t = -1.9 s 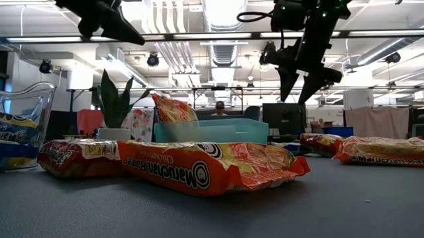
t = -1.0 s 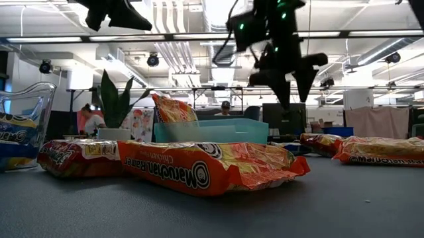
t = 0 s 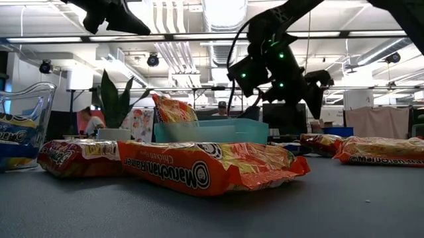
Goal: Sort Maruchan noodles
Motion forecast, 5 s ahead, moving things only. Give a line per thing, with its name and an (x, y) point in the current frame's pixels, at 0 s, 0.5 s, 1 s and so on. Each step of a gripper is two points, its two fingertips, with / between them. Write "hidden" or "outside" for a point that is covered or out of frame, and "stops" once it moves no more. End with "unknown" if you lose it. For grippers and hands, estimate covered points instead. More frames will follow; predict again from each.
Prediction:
dark red ramen packet: (323, 145) (323, 145) (322, 145) (322, 141) (322, 131) (322, 122) (297, 105) (266, 86) (235, 67) (220, 66) (204, 67)
robot's right gripper: (309, 131)/(320, 118) (318, 146)/(331, 134) (324, 149)/(335, 138) (319, 143)/(325, 138) (324, 139)/(329, 134) (317, 114)/(323, 111) (295, 89)/(301, 88) (263, 68)/(269, 69) (236, 55)/(242, 57) (229, 52)/(234, 55) (206, 57)/(211, 58)

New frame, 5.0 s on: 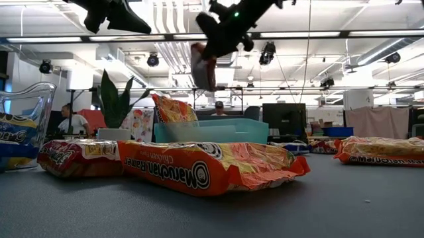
robot's left gripper: (151, 32)/(151, 32) (151, 32)/(151, 32) (151, 32)/(151, 32) (151, 32)/(151, 32) (151, 32)/(151, 32) (151, 32)/(151, 32) (157, 40)/(157, 40) (168, 47)/(168, 47) (160, 60)/(160, 60) (137, 63)/(137, 63) (133, 71)/(133, 71)
robot's right gripper: (206, 57)/(211, 58) (221, 91)/(222, 90) (222, 99)/(224, 96) (221, 103)/(225, 99) (224, 92)/(228, 90) (233, 74)/(238, 75) (249, 63)/(252, 66) (255, 39)/(255, 43) (262, 23)/(260, 28) outside/(283, 5) outside

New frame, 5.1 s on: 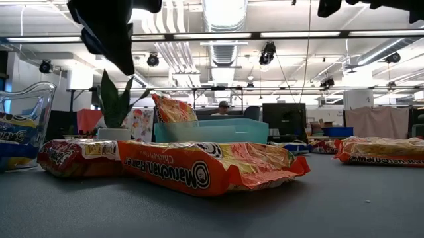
red roast beef ramen packet: (86, 158) (86, 158) (86, 158) (86, 158) (87, 158) (88, 158) (89, 158) (91, 158) (97, 152) (106, 141) (111, 126)
robot's left gripper: (130, 74)/(130, 73) (116, 98)/(108, 91) (113, 131)/(97, 131) (111, 134)/(94, 135) (100, 143)/(80, 146) (102, 144)/(84, 151) (101, 123)/(82, 125) (96, 158)/(63, 177) (90, 165)/(74, 176) (98, 138)/(98, 138) (119, 81)/(119, 81)

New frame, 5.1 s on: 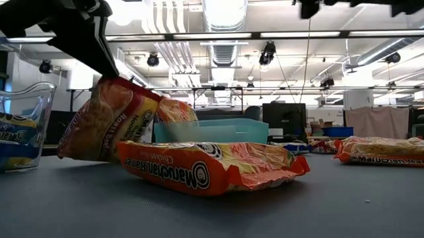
red roast beef ramen packet: (111, 122) (111, 121) (110, 121) (110, 121) (110, 121) (112, 120) (134, 118) (153, 121) (147, 129) (144, 132) (144, 132)
robot's left gripper: (117, 77)/(117, 77) (115, 75)/(115, 75) (114, 75)/(114, 75) (114, 75)/(114, 75) (115, 74)/(115, 74) (117, 68)/(115, 71) (117, 27)/(114, 30) (124, 32)/(123, 29) (121, 57)/(113, 52) (124, 60)/(109, 53) (125, 93)/(99, 102)
robot's right gripper: outside (204, 16)/(201, 22) (149, 69)/(148, 69) (130, 92)/(130, 88) (129, 90)/(129, 87) (132, 93)/(132, 93) (146, 86)/(146, 86) (155, 68)/(155, 68) (169, 79)/(169, 79) (181, 65)/(181, 65) (202, 56)/(202, 56)

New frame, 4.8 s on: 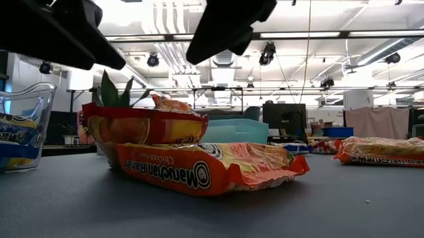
red roast beef ramen packet: (144, 132) (144, 132) (144, 132) (146, 131) (151, 129) (155, 110) (159, 99) (172, 74) (201, 35) (210, 58) (203, 93)
robot's left gripper: (123, 65)/(95, 63) (132, 90)/(117, 100) (129, 103)/(116, 114) (136, 112)/(129, 123) (141, 111)/(141, 111) (163, 69)/(163, 69) (164, 49)/(164, 49) outside (131, 3)/(129, 8) (134, 28)/(136, 35) (127, 32)/(129, 39)
robot's right gripper: (193, 62)/(193, 62) (206, 70)/(206, 70) (183, 77)/(186, 79) (170, 92)/(177, 87) (167, 101)/(175, 95) (163, 106)/(169, 101) (162, 98)/(162, 98) (172, 72)/(172, 72) (204, 5)/(204, 5) (212, 45)/(212, 46) (200, 78)/(200, 79)

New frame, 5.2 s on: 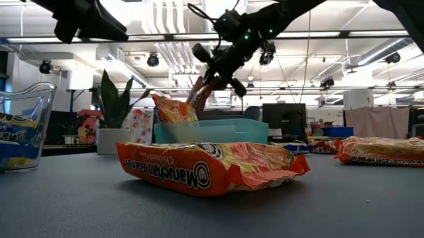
red roast beef ramen packet: (199, 99) (198, 110) hidden hidden hidden hidden hidden hidden hidden hidden hidden
robot's left gripper: (127, 31)/(128, 38) (126, 32)/(128, 38) (126, 32)/(128, 38) (127, 34)/(128, 40) (128, 33)/(129, 38) (131, 29)/(132, 32) (131, 28)/(133, 31) (132, 27)/(133, 31) (141, 14)/(136, 13) (162, 35)/(153, 28) (165, 118)/(159, 123)
robot's right gripper: (201, 89)/(201, 90) (198, 93)/(202, 96) (203, 98)/(211, 103) (202, 80)/(205, 82) (220, 59)/(220, 60) (256, 76)/(256, 76) (277, 97)/(277, 97) (254, 82)/(262, 88) (228, 22)/(244, 55) (295, 24)/(319, 69) (290, 30)/(324, 88)

